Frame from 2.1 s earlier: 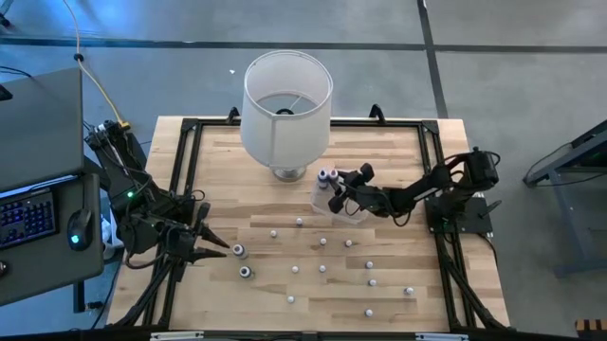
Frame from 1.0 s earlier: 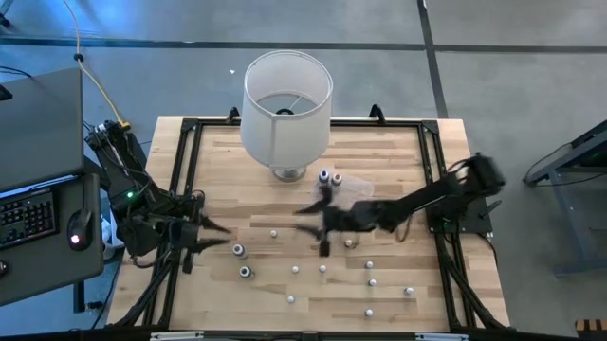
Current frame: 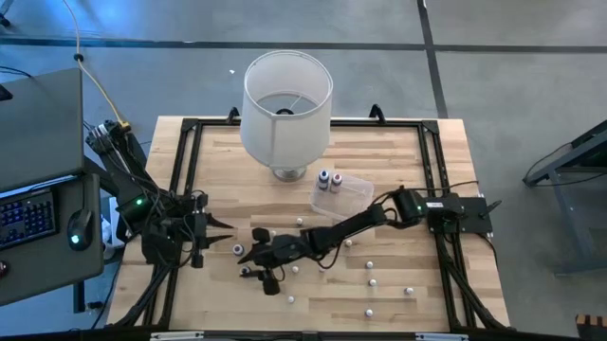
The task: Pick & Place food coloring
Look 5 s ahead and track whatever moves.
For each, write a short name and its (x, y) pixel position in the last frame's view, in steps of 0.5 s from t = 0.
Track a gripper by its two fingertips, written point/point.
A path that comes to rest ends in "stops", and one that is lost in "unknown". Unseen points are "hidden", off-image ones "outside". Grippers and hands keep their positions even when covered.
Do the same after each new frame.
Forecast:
green food coloring bottle: (247, 273) (248, 273) (287, 265) (323, 238) (342, 201) (346, 183) hidden hidden hidden (347, 181) (347, 181)
robot's left gripper: (233, 229)/(233, 235) (233, 229)/(233, 235) (233, 229)/(233, 235) (235, 228)/(235, 234) (236, 224)/(236, 231) (236, 227)/(236, 234) (236, 227)/(236, 234) (236, 230)/(236, 236) (234, 251)/(232, 257) (239, 248)/(239, 254) (221, 218)/(221, 224)
robot's right gripper: (241, 275)/(240, 264) (242, 271)/(242, 267) (257, 243)/(257, 240) (340, 196)/(341, 194) (344, 182)/(346, 181) (346, 175)/(348, 173) (342, 174)/(347, 167) (312, 198)/(313, 188) (296, 210)/(297, 199) stops

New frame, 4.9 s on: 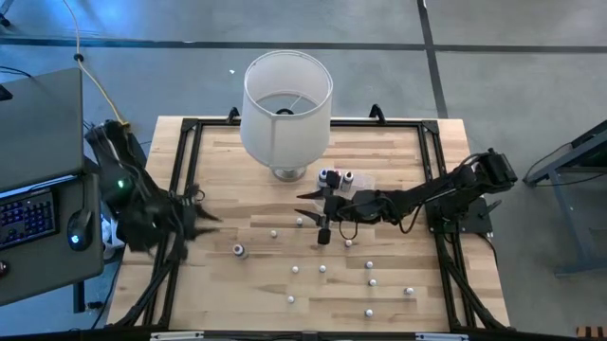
blue food coloring bottle: (240, 251) (240, 251) (241, 251) (241, 251) (242, 251) (275, 232) (308, 213) (342, 198) (362, 192) hidden hidden
robot's left gripper: (223, 222)/(222, 228) (232, 244)/(231, 250) (237, 247)/(236, 253) (238, 247)/(237, 252) (241, 247)/(241, 249) (256, 237)/(256, 237) (291, 209)/(291, 209) (346, 192)/(346, 193) (371, 183)/(371, 183) (364, 176)/(364, 176) (359, 172)/(362, 176)
robot's right gripper: (296, 209)/(298, 198) (297, 210)/(298, 198) (297, 209)/(298, 198) (297, 209)/(298, 198) (297, 209)/(298, 198) (304, 208)/(306, 197) (343, 214)/(346, 204) (368, 208)/(371, 199) (376, 210)/(378, 202) stops

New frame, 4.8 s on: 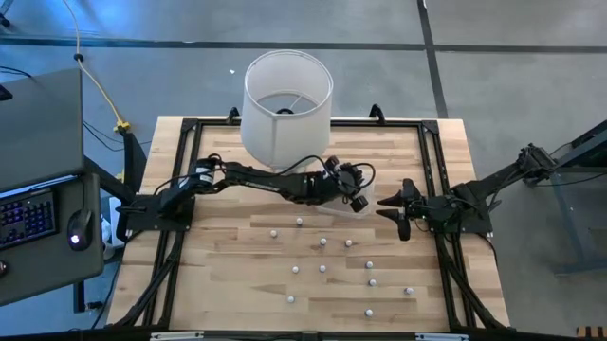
blue food coloring bottle: hidden hidden (346, 200) (347, 202) (348, 203) (350, 204) (352, 206) (354, 207) (357, 208) stops
robot's left gripper: (360, 173)/(362, 176) (366, 174)/(368, 179) (309, 183)/(311, 190) (254, 186)/(256, 193) (251, 194)/(253, 201) (251, 196)/(253, 202) stops
robot's right gripper: (376, 212)/(377, 203) (374, 212)/(376, 203) (360, 214)/(362, 205) (327, 213)/(329, 204) (329, 205)/(331, 197) (327, 203)/(327, 195) (331, 207)/(332, 199) (336, 205)/(337, 200) (336, 199)/(336, 197) (337, 208)/(338, 196) (339, 212)/(340, 202)

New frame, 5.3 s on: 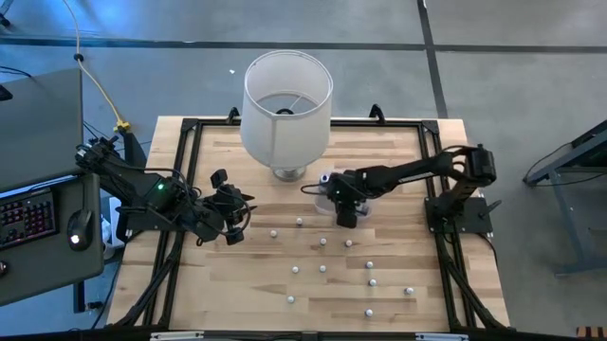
pink food coloring bottle: (337, 180) (340, 188) (344, 189) (345, 190) (345, 190) (345, 190) (345, 189) hidden hidden hidden hidden
robot's right gripper: (338, 208)/(339, 202) (329, 190)/(331, 183) (349, 186)/(353, 180) (351, 187)/(355, 180) (349, 192)/(353, 185) (349, 192)/(353, 186) (337, 191)/(340, 182) (335, 195)/(337, 188) (344, 195)/(346, 188) (343, 197)/(345, 191) (333, 190)/(336, 183)

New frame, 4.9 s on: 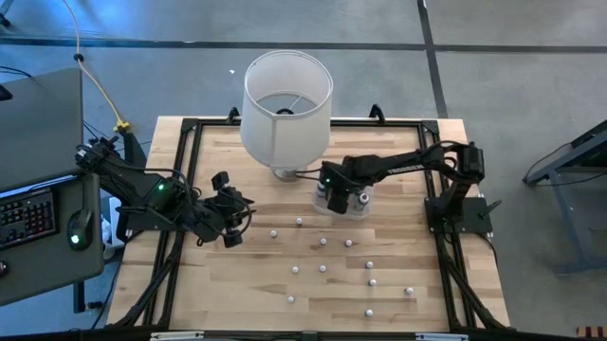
pink food coloring bottle: hidden hidden hidden (330, 188) (330, 188) (330, 188) (330, 188) (331, 187) (333, 181) (336, 176) (334, 187)

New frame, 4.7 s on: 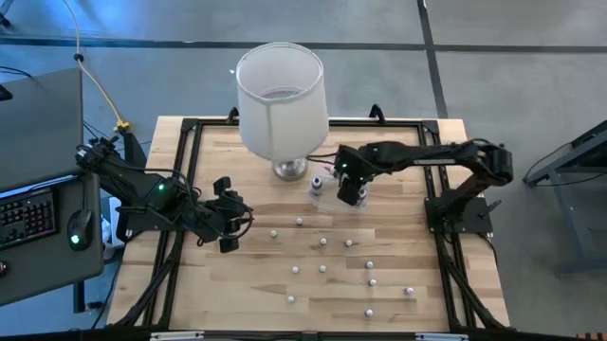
pink food coloring bottle: (337, 174) (332, 196) (325, 210) (317, 219) (316, 224) (317, 228) (318, 230) (318, 229) (318, 230) (318, 230) (318, 223)
robot's left gripper: (253, 210)/(254, 217) (253, 211)/(254, 217) (263, 204)/(265, 211) (280, 197)/(282, 204) (303, 222)/(303, 229) (310, 224)/(310, 231) (311, 225)/(311, 230) (310, 225)/(309, 231) (309, 225)/(308, 230) (309, 226)/(309, 228) (310, 223)/(310, 224)
robot's right gripper: (345, 185)/(348, 178) (341, 206)/(343, 198) (325, 225)/(325, 216) (321, 228)/(321, 219) (322, 238)/(321, 229) (320, 238)/(318, 228) (320, 238)/(318, 228) (320, 238)/(318, 228) (320, 238)/(318, 228) (320, 237)/(319, 227) (321, 227)/(322, 211)

